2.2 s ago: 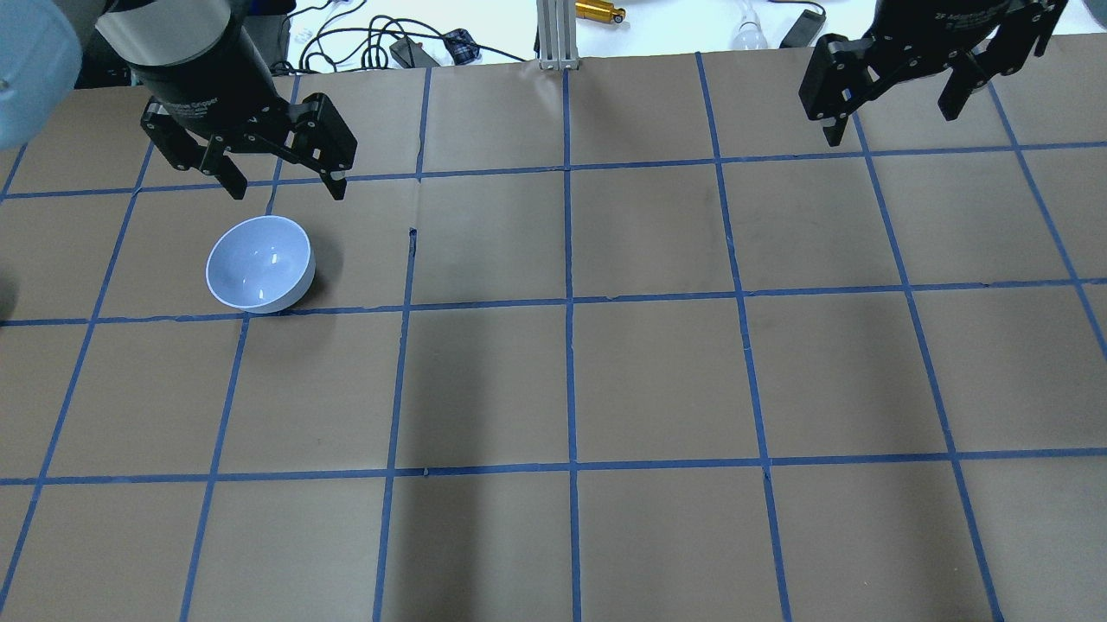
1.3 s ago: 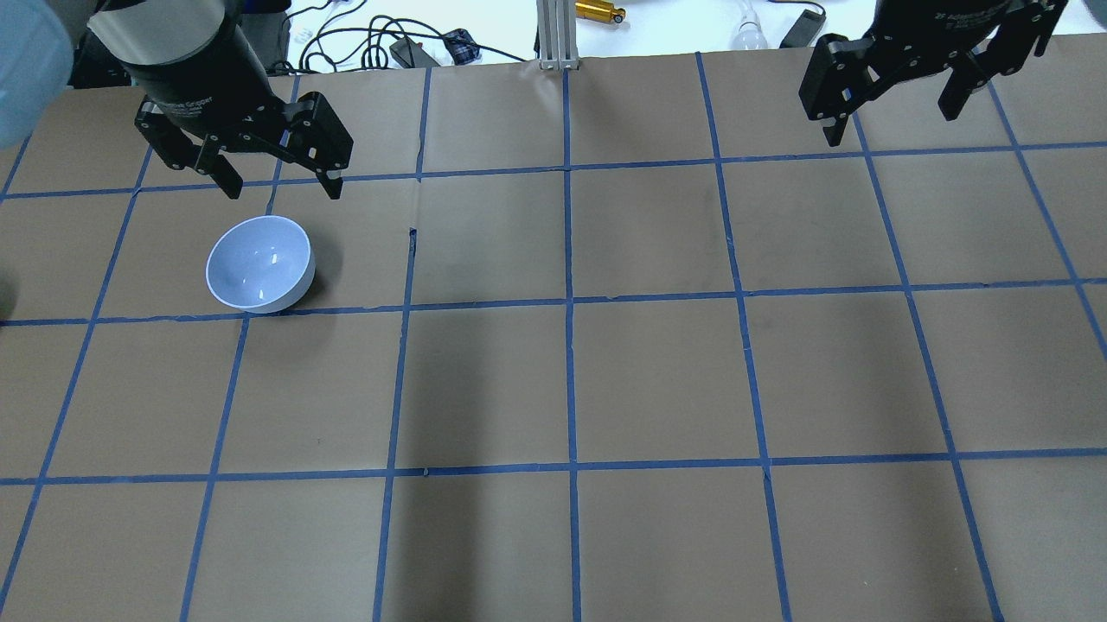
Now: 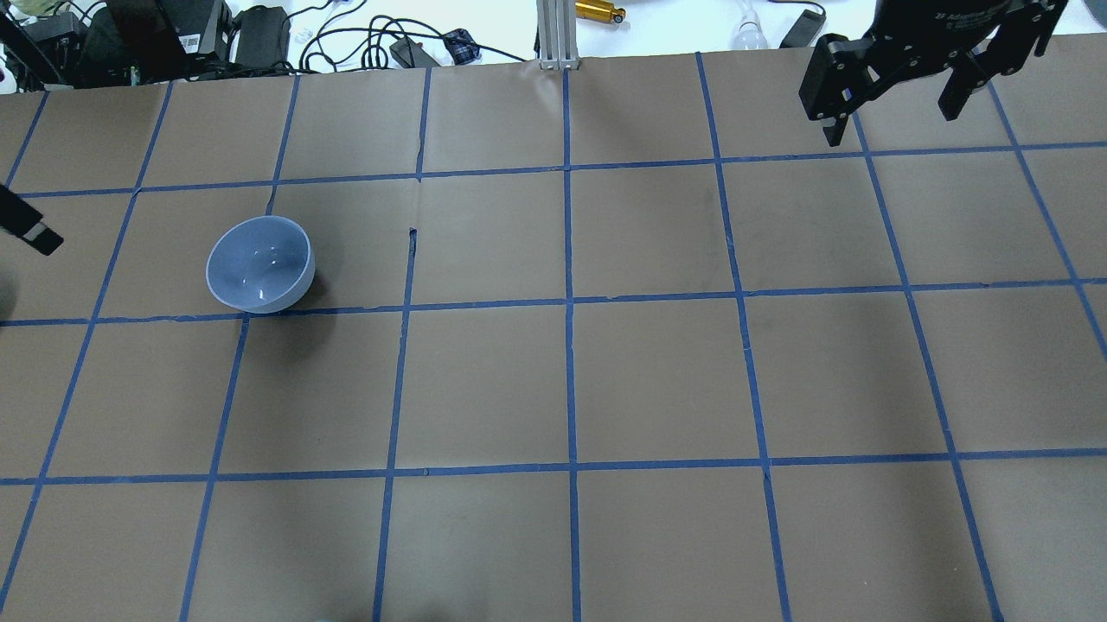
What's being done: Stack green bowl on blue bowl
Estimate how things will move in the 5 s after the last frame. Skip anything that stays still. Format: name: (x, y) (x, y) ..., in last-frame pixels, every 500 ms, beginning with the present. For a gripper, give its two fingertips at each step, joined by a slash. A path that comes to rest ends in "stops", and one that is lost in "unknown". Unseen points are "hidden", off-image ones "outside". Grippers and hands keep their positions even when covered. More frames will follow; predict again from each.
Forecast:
robot's left gripper: (2, 216)/(57, 246) outside outside outside outside outside outside outside outside stops

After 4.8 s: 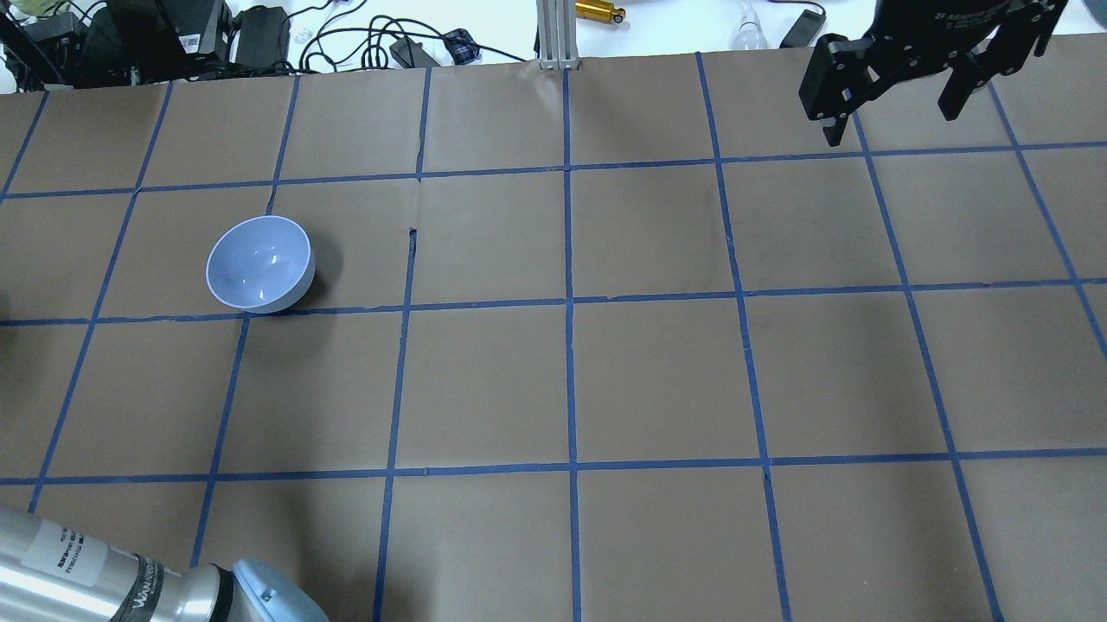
green bowl: hidden hidden hidden (31, 181) (87, 193) (156, 207) (220, 222) (239, 235) (250, 259) stops
robot's left gripper: outside outside outside outside (94, 230)/(93, 233) (166, 252)/(165, 255) (204, 276)/(203, 280) (230, 290)/(229, 295) (233, 270)/(225, 315) (219, 235)/(219, 298) (249, 184)/(273, 244)

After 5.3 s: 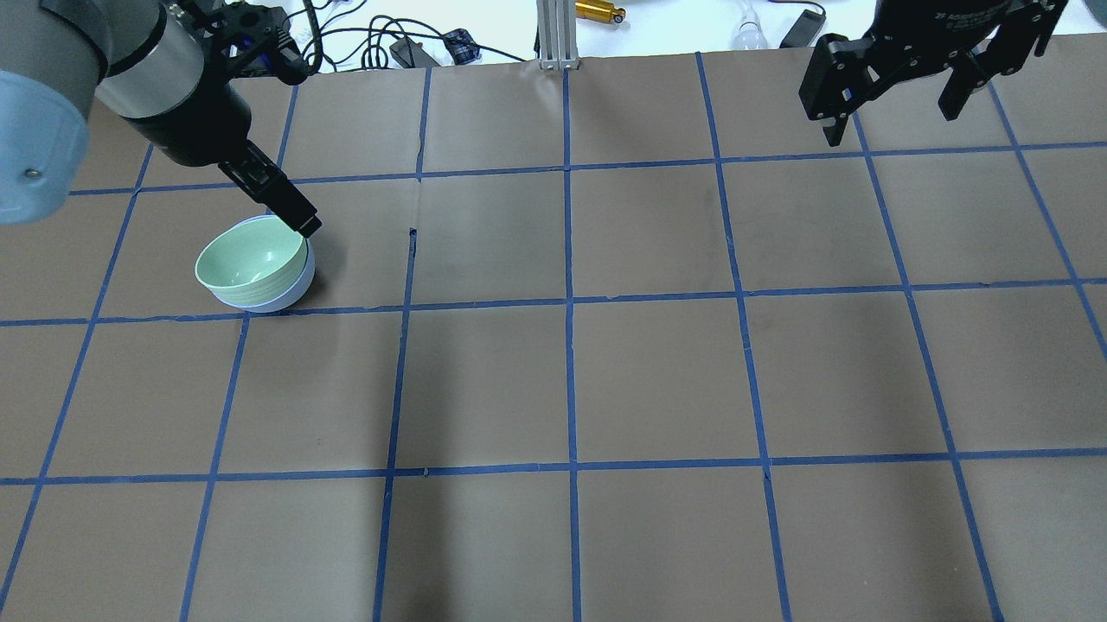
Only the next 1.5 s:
robot's left gripper: (263, 184)/(312, 233) (268, 204)/(344, 231) (266, 236)/(353, 243) (259, 244)/(349, 248)

